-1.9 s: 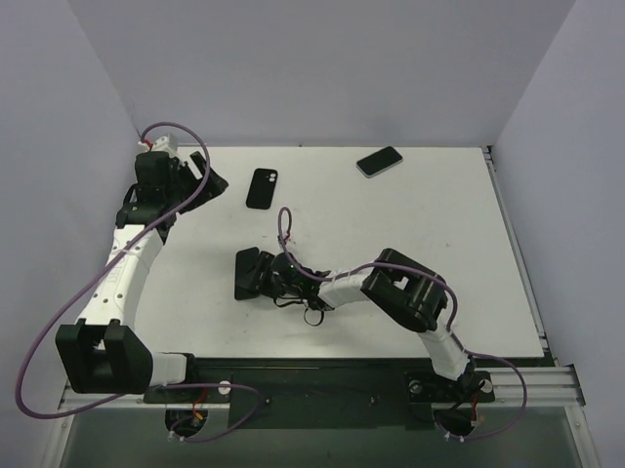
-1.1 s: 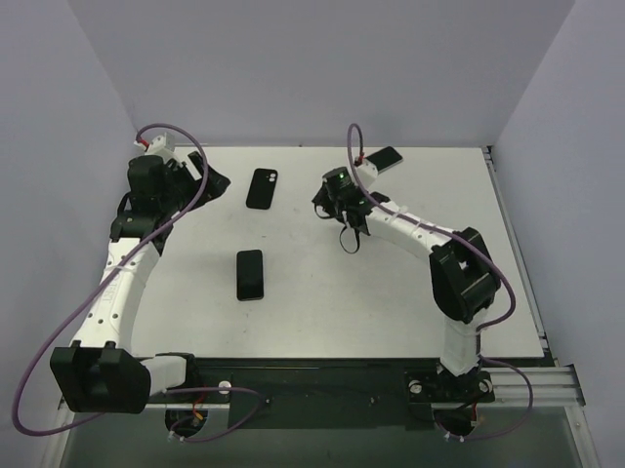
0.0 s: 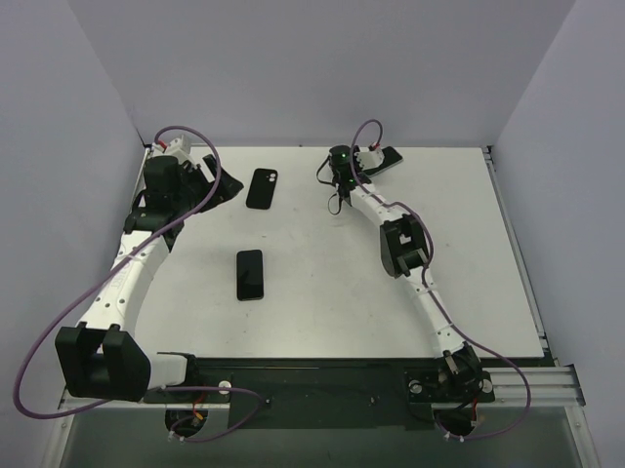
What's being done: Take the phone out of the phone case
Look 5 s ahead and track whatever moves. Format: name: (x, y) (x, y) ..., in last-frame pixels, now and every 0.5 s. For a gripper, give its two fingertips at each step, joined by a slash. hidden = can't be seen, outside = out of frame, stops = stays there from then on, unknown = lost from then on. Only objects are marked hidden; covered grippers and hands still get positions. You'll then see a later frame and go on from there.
black phone in clear case: (379, 161) (380, 161) (384, 161) (391, 161) (391, 161) (391, 161) (391, 161) (391, 161) (386, 161) (375, 180) (366, 195)
robot's left gripper: (218, 195)/(242, 184) (220, 195)/(243, 185) (223, 196)/(246, 185) (226, 196)/(247, 185) (241, 197)/(261, 187) (312, 200)/(323, 191) (353, 169)/(359, 160) (364, 171)/(366, 161) (354, 174)/(359, 164) (339, 139)/(348, 131) (331, 178)/(342, 169)
robot's right gripper: (337, 154)/(338, 157) (357, 159)/(358, 161) (367, 164)/(374, 175) (371, 178)/(394, 190) (379, 184)/(403, 194) (411, 168)/(418, 180) (405, 160)/(407, 168) (403, 162)/(405, 169) (391, 172)/(391, 172) (375, 191)/(375, 191) (377, 196)/(385, 209)

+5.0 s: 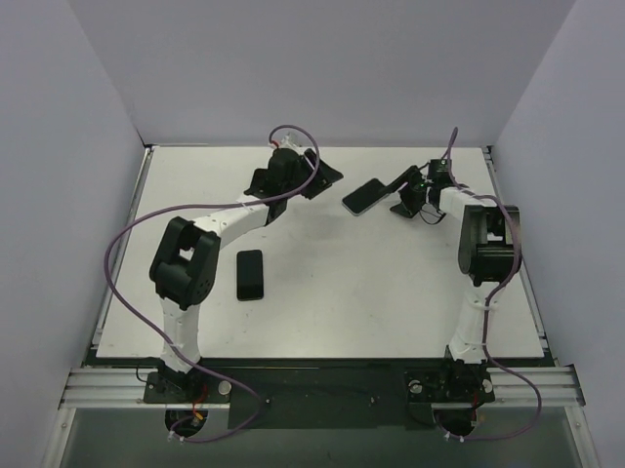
black phone in clear case: (365, 196) (365, 196) (330, 216) (329, 217) (328, 217) (325, 219) (324, 219) (343, 239) (349, 253) (350, 254) (353, 260)
robot's left gripper: (330, 183)/(342, 173) (308, 192)/(327, 184) (255, 181)/(278, 176) (246, 184)/(270, 179) (242, 183)/(265, 177) (240, 183)/(261, 175) (232, 180)/(251, 172) (227, 176)/(245, 167) (225, 176)/(242, 166) (225, 185)/(240, 173) (240, 189)/(251, 175)
robot's right gripper: (381, 193)/(390, 206) (383, 164)/(389, 179) (345, 209)/(353, 223) (352, 201)/(375, 208) (326, 218)/(350, 216) (323, 235)/(347, 225) (324, 235)/(343, 225) (342, 258)/(361, 250) (338, 263)/(364, 254) (335, 256)/(358, 249) (340, 259)/(361, 256)

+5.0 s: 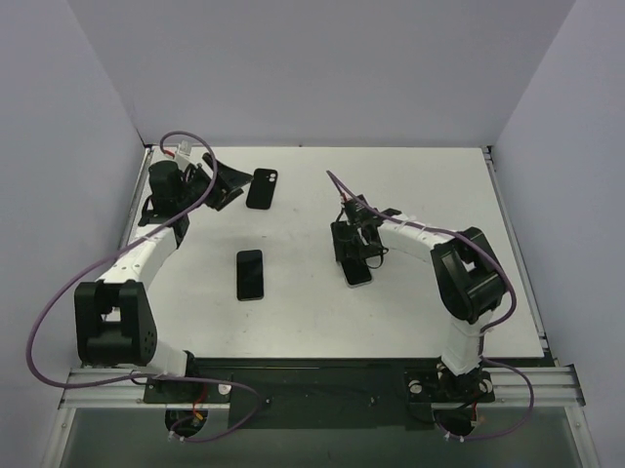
black phone in clear case: (353, 260) (354, 256) (342, 253) (336, 256) (335, 243) (340, 241) (338, 245) (331, 235) (303, 238) (281, 241) (281, 243)
robot's left gripper: (242, 190)/(252, 176) (297, 220)/(305, 209) (317, 236)/(330, 228) (326, 240)/(334, 237) (330, 226)/(332, 226) (337, 220)/(337, 220) (339, 224)/(339, 224) (342, 226)/(342, 226) (303, 221)/(303, 220) (287, 229)/(287, 228) (288, 231)/(288, 230)
robot's right gripper: (340, 260)/(361, 257) (343, 251)/(363, 253) (332, 248)/(351, 250) (322, 251)/(343, 251) (327, 255)/(351, 253) (337, 272)/(346, 270) (334, 266)/(334, 266) (326, 257)/(326, 256) (309, 273)/(311, 271) (293, 273)/(293, 273) (294, 280)/(294, 280)

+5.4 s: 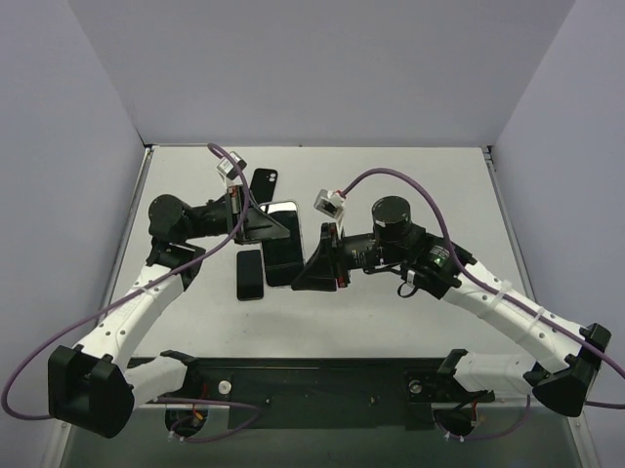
black phone in clear case: (281, 244) (279, 243) (276, 236) (274, 229) (270, 223) (266, 217) (262, 217) (261, 216) (262, 209) stops
robot's left gripper: (291, 232)/(290, 232) (291, 232)/(290, 231) (305, 234)/(304, 231) (290, 215)/(290, 213) (280, 209)/(280, 207) (276, 202)/(275, 201) (278, 204)/(276, 202) (277, 203)/(274, 199) (274, 195)/(273, 192) stops
robot's right gripper: (293, 286)/(294, 284) (291, 288)/(292, 283) (270, 282)/(270, 282) (305, 264)/(306, 263) (293, 266)/(297, 260) (279, 256)/(279, 255) (275, 264)/(275, 262) (267, 259)/(267, 259) (272, 265)/(279, 258) (268, 243)/(268, 242) (263, 247)/(263, 247)

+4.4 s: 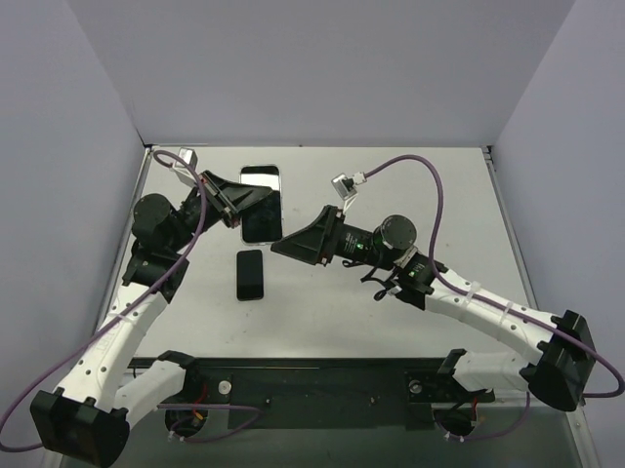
robot's left gripper: (271, 191)/(271, 188) (271, 190)/(270, 187) (272, 192)/(270, 189) (275, 191)/(273, 189) (275, 188)/(273, 185) (274, 180)/(271, 177) (273, 182)/(271, 179) (256, 183)/(254, 181) stops
robot's right gripper: (272, 247)/(273, 245) (263, 245)/(263, 245) (259, 253)/(259, 251) (260, 253)/(261, 250) (264, 246)/(264, 243) (268, 242)/(268, 240) (270, 240)/(271, 236) (258, 261)/(264, 253) (250, 243)/(256, 238) (246, 248)/(254, 239) (243, 241)/(248, 235)

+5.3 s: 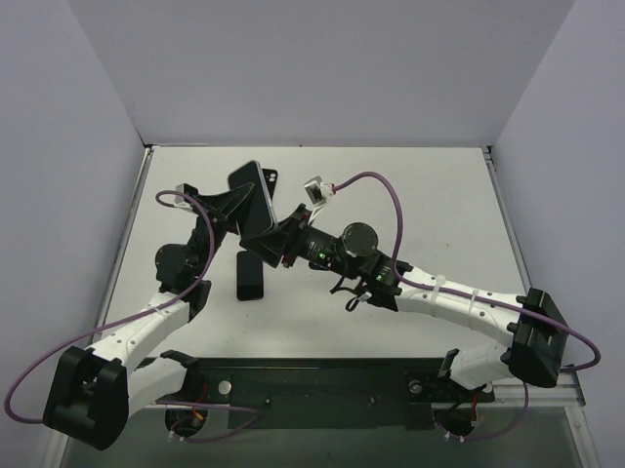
black phone in clear case: (252, 201) (253, 200) (256, 199) (248, 197) (261, 196) (263, 201) (263, 202) (262, 201) (260, 200) (262, 205) (263, 208)
robot's left gripper: (256, 185)/(252, 183) (255, 185)/(251, 183) (263, 183)/(260, 180) (251, 178)/(246, 176) (271, 181)/(269, 179) (275, 188)/(274, 186) (275, 189)/(274, 188) (278, 190)/(275, 188) (271, 182)/(268, 179) (273, 191)/(271, 189) (273, 194)/(272, 192)
robot's right gripper: (242, 240)/(246, 236) (243, 237)/(245, 235) (249, 238)/(251, 235) (283, 235)/(284, 235) (284, 258)/(293, 248) (277, 253)/(280, 247) (274, 244)/(274, 243) (274, 248)/(274, 246) (273, 239)/(274, 237) (292, 269)/(301, 264) (280, 261)/(283, 261)

